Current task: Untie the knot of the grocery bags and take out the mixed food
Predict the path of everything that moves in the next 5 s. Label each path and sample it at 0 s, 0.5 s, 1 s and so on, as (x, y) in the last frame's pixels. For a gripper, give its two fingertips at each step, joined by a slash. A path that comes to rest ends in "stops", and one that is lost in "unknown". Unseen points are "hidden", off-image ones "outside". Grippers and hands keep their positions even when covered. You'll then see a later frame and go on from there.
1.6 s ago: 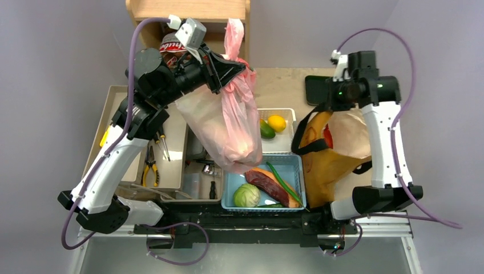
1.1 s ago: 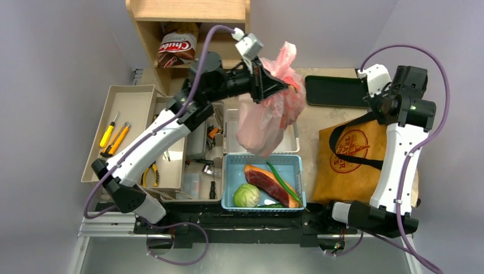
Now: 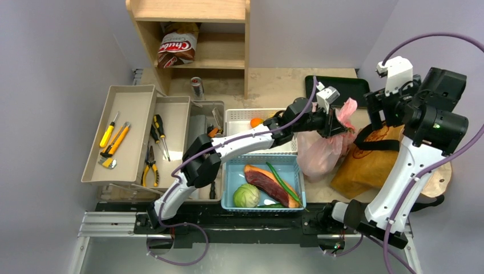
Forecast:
pink plastic bag: (324, 145) (323, 144) (322, 142) (322, 140) stops
robot's left gripper: (348, 129)/(348, 129) (351, 108)/(351, 108) (340, 128)/(347, 132) (315, 100)/(318, 113) (322, 100)/(321, 116) (329, 111)/(328, 116) (314, 110)/(314, 110) (313, 100)/(313, 100) (313, 95)/(313, 95) (303, 97)/(303, 97) (295, 90)/(303, 97)
robot's right gripper: (372, 115)/(398, 107) (344, 118)/(361, 113) (348, 117)/(365, 113) (347, 127)/(360, 121) (331, 138)/(341, 130) (337, 134)/(337, 134) (345, 144)/(345, 144) (333, 147)/(350, 136) (334, 132)/(334, 132) (337, 167)/(337, 167) (336, 139)/(350, 126)

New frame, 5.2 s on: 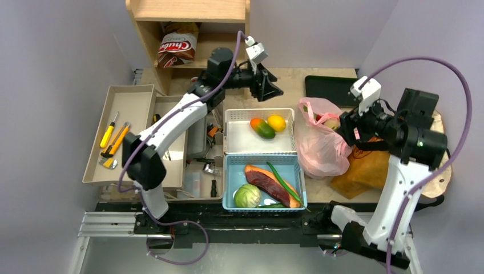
robot's left gripper: (278, 82)/(283, 92) (295, 126)/(291, 141) (320, 131)/(317, 146) (326, 133)/(325, 140) (292, 168)/(292, 168) (290, 144)/(287, 155) (327, 119)/(326, 122) (317, 147)/(312, 156) (320, 150)/(311, 159) (314, 155)/(313, 155) (323, 128)/(323, 128)
robot's right gripper: (338, 128)/(353, 117) (331, 127)/(343, 117) (335, 112)/(335, 112) (330, 118)/(330, 118) (347, 106)/(347, 106) (346, 110)/(346, 110) (343, 114)/(343, 114) (342, 115)/(342, 115) (341, 118)/(341, 118) stops

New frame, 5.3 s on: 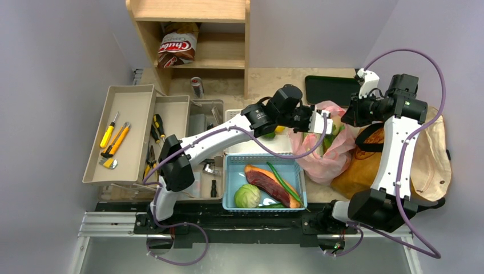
napa cabbage: (314, 139) (315, 139) (315, 138) (315, 138) (316, 133) (321, 131) (326, 132) (335, 122) (333, 95) (324, 58) (296, 56)
robot's left gripper: (321, 123)/(321, 126) (318, 138)/(326, 146) (304, 134)/(317, 138) (302, 133)/(319, 137) (311, 134)/(314, 135) (324, 121)/(324, 121) (316, 142)/(316, 142) (322, 136)/(322, 136) (324, 97)/(324, 97) (302, 81)/(302, 81) (300, 39)/(300, 39)
robot's right gripper: (341, 120)/(341, 120) (339, 119)/(339, 119) (339, 119)/(339, 119) (337, 119)/(337, 119) (336, 121)/(336, 121) (341, 114)/(341, 114) (353, 105)/(353, 105) (351, 114)/(351, 114) (345, 119)/(345, 119) stops

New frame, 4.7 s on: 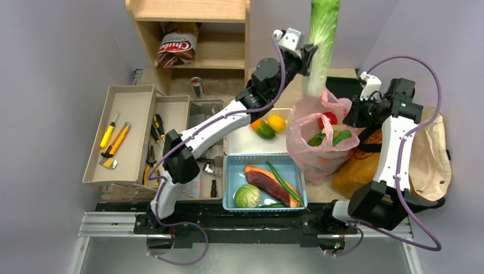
napa cabbage: (321, 42) (273, 69) (275, 137) (276, 176) (271, 179) stops
beige squash: (337, 132) (336, 132) (336, 132) (333, 131) (330, 130) (328, 129) (325, 129) hidden (328, 132) (325, 129) (319, 132)
green cucumber: (340, 138) (340, 137) (340, 137) (336, 136) (332, 136) (328, 138) (324, 141) (326, 142) (330, 137) (329, 134) (322, 132)
robot's left gripper: (314, 45)/(314, 45) (264, 59)/(264, 59) (257, 139)/(257, 139) (271, 182)/(271, 182) (272, 165)/(265, 182) (327, 88)/(327, 88) (307, 150)/(306, 154) (332, 133)/(331, 149) (314, 144)/(313, 163) (308, 133)/(311, 153) (305, 140)/(304, 151)
robot's right gripper: (343, 122)/(343, 122) (347, 115)/(347, 115) (347, 112)/(347, 112) (348, 108)/(348, 108) (346, 106)/(346, 106) (341, 110)/(341, 110) (340, 111)/(340, 111) (343, 115)/(343, 115) (345, 112)/(345, 112) (346, 110)/(346, 110) (344, 113)/(349, 113)

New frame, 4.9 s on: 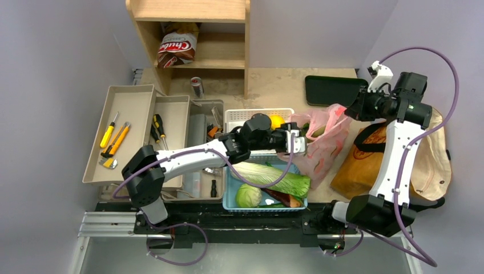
pink plastic bag: (318, 143) (321, 145) (324, 145) (324, 145) (323, 146) (321, 147) (318, 146) (320, 147) (322, 145) (323, 142) (329, 125)
beige squash: (318, 132) (326, 133) (333, 135) hidden hidden hidden hidden (324, 133) (322, 133) (319, 133) (325, 124)
green cucumber: (321, 132) (331, 136) (335, 141) hidden hidden hidden hidden (330, 144) (329, 141) (328, 138) (323, 130)
robot's left gripper: (304, 133)/(304, 145) (319, 152)/(317, 159) (312, 117)/(317, 136) (302, 95)/(315, 112) (294, 83)/(310, 97) (288, 78)/(305, 91) (297, 77)/(312, 95) (300, 153)/(299, 164) (302, 164)/(299, 174) (302, 162)/(299, 172) (311, 152)/(311, 157)
robot's right gripper: (346, 112)/(347, 112) (328, 118)/(343, 107) (329, 123)/(342, 111) (336, 119)/(351, 108) (329, 133)/(333, 129) (328, 138)/(328, 138) (325, 152)/(328, 149) (330, 122)/(343, 112) (336, 130)/(352, 113) (338, 130)/(347, 119) (351, 85)/(351, 85)

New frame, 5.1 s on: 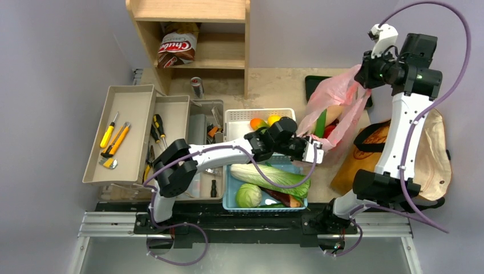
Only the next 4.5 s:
pink plastic bag: (334, 112) (325, 129) (324, 134) (325, 137) (326, 137) (325, 136) (324, 135) (322, 133) stops
red round fruit: (330, 132) (318, 103) (319, 107) hidden (318, 110) hidden hidden hidden hidden hidden
beige squash: (331, 116) (319, 121) (317, 123) (319, 123) (320, 124) (319, 125) stops
green cucumber: (320, 125) (314, 127) (315, 133) (317, 147) (319, 150) (317, 149) (315, 147) (313, 146) (310, 147) (304, 139)
dark grapes: (334, 123) (332, 132) (330, 136) (330, 137) (330, 137) (330, 138) stops
red-orange fruit: hidden (334, 151) (335, 153) (335, 155) (333, 157) (333, 157) (333, 156) (332, 156) (328, 156) (326, 159)
robot's left gripper: (319, 153)/(318, 158) (335, 150)/(331, 170) (301, 120)/(303, 126) (302, 134)/(314, 142) (306, 126)/(318, 131) (314, 125)/(320, 127) (321, 122)/(325, 126) (320, 137)/(323, 143) (315, 138)/(318, 142) (303, 124)/(307, 126)
robot's right gripper: (355, 78)/(355, 78) (329, 98)/(329, 98) (329, 96)/(329, 96) (329, 99)/(329, 99) (328, 100)/(328, 100) (328, 100)/(328, 100) (328, 97)/(328, 97) (328, 87)/(328, 87) stops

